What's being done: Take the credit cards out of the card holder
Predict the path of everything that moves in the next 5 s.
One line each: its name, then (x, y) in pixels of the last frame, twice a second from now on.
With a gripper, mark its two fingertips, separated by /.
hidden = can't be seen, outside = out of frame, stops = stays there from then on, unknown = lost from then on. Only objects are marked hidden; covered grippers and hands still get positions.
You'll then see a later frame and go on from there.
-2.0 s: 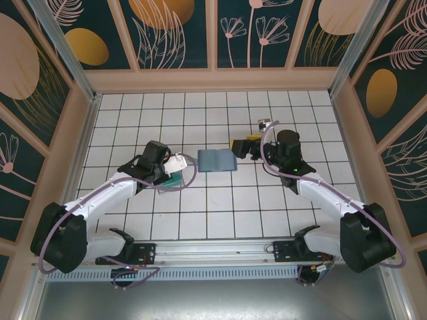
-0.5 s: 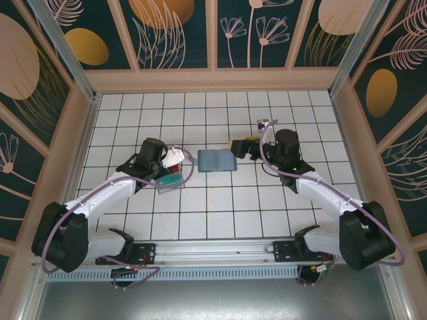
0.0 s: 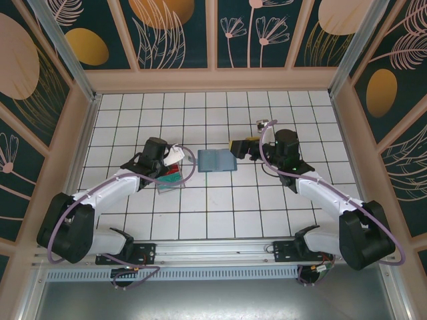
robot's left gripper: (158, 149)/(165, 162) (154, 130)/(171, 149) (149, 111)/(174, 119) (162, 126)/(176, 125) (195, 146)/(202, 144) (200, 160)/(207, 158) (199, 162)/(206, 160) (204, 162)/(211, 159) (212, 160)/(219, 158) (218, 156)/(224, 154) (201, 155)/(202, 154)
robot's right gripper: (230, 142)/(245, 140) (229, 138)/(245, 138) (230, 140)/(244, 142) (236, 153)/(237, 153) (235, 160)/(235, 160) (234, 160)/(235, 160) (234, 160)/(234, 160) (234, 160)/(234, 160) (234, 160)/(234, 160) (234, 159)/(235, 159) (226, 150)/(227, 151)

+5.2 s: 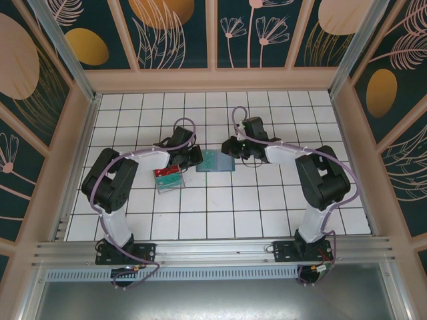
teal credit card: (207, 160) (207, 160) (207, 160) (207, 160) (208, 159) (216, 159) (225, 149) (224, 143) (223, 139) stops
robot's left gripper: (200, 159)/(200, 159) (200, 161)/(201, 161) (200, 161)/(201, 161) (200, 161)/(201, 161) (199, 160)/(199, 160) (199, 160)/(199, 160) (197, 160)/(202, 158) (209, 139)/(214, 136) (214, 138)/(218, 135) (214, 139)/(217, 137) (216, 135)/(216, 135)
robot's right gripper: (221, 150)/(223, 150) (216, 159)/(218, 159) (213, 158)/(216, 159) (213, 158)/(214, 159) (214, 158)/(214, 158) (222, 158)/(223, 158) (230, 148)/(230, 148) (232, 140)/(232, 140) (229, 138)/(229, 138) stops

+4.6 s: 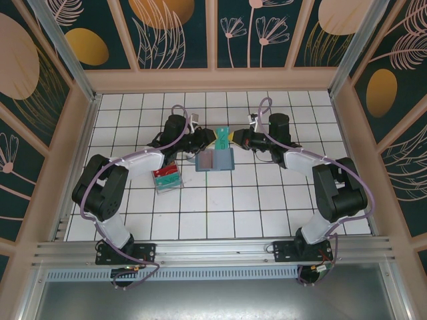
teal credit card: (222, 138) (223, 136) (223, 135) (209, 139) (177, 145) (167, 173) (169, 181) stops
robot's left gripper: (215, 139)/(217, 137) (217, 134)/(217, 134) (217, 132)/(217, 132) (204, 136)/(205, 136) (175, 145)/(175, 145) (168, 166)/(168, 167) (167, 176)/(167, 177) (167, 179)/(167, 179) (165, 172)/(167, 177) (163, 156)/(172, 166) (169, 127)/(185, 131)
robot's right gripper: (228, 137)/(228, 137) (230, 137)/(230, 137) (228, 135)/(233, 141) (229, 134)/(239, 142) (225, 136)/(238, 138) (224, 135)/(238, 136) (224, 136)/(239, 137) (224, 137)/(239, 138) (223, 138)/(238, 140) (223, 138)/(238, 140) (222, 145)/(233, 146)

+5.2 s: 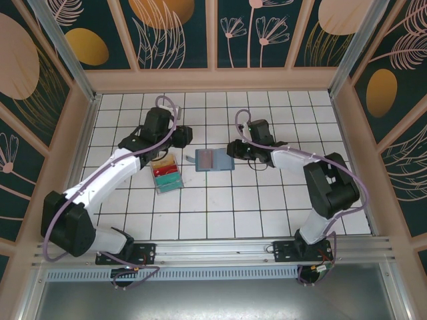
robot's left gripper: (179, 131)/(189, 132) (190, 145)/(198, 141) (194, 156)/(202, 151) (196, 163)/(204, 158) (198, 163)/(206, 158) (203, 162)/(212, 158) (205, 159)/(216, 154) (201, 160)/(217, 154) (196, 156)/(203, 154) (197, 160)/(197, 160) (196, 162)/(197, 161)
robot's right gripper: (227, 150)/(230, 151) (233, 159)/(233, 159) (234, 160)/(234, 160) (234, 160)/(234, 160) (233, 160)/(233, 160) (233, 159)/(233, 159) (233, 159)/(233, 159) (233, 159)/(233, 159) (230, 155)/(230, 156) (216, 152)/(219, 152) (211, 159)/(214, 160)

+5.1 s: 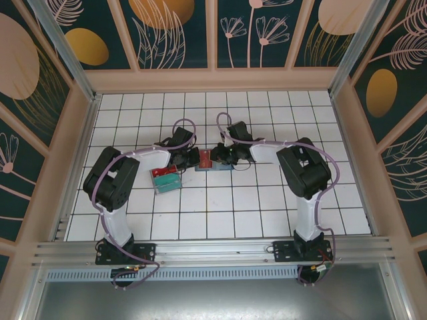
red credit card: (206, 159) (206, 159) (207, 159) (207, 159) (208, 159) (208, 159) (211, 158) (219, 158) (223, 146) (226, 135) (223, 134)
robot's left gripper: (197, 162)/(197, 161) (197, 161)/(197, 161) (197, 161)/(198, 161) (197, 161)/(198, 161) (197, 161)/(198, 161) (198, 161)/(198, 161) (198, 161)/(198, 161) (199, 160)/(199, 160) (197, 156)/(204, 153) (209, 137)/(212, 133) (213, 134)/(216, 130)
robot's right gripper: (210, 158)/(213, 159) (210, 158)/(213, 159) (212, 159)/(214, 160) (213, 158)/(216, 159) (214, 160)/(217, 161) (213, 161)/(216, 162) (217, 160)/(217, 160) (226, 161)/(226, 161) (232, 150)/(232, 150) (233, 138)/(233, 138) (230, 137)/(230, 137)

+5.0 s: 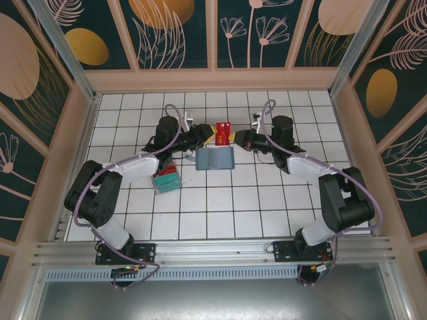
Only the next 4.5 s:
red credit card: (223, 134) (222, 133) (220, 132) (208, 133) (185, 143) hidden hidden hidden hidden hidden
robot's left gripper: (213, 134)/(216, 130) (215, 133)/(216, 130) (216, 132)/(216, 131) (204, 129)/(205, 128) (178, 146)/(179, 146) (167, 169)/(167, 169) (163, 174)/(163, 174) (165, 171)/(165, 172) (164, 168)/(166, 173) (162, 163)/(166, 169)
robot's right gripper: (230, 137)/(230, 137) (229, 135)/(229, 135) (227, 136)/(230, 139) (227, 135)/(237, 141) (229, 133)/(239, 137) (228, 131)/(238, 135) (228, 132)/(238, 137) stops

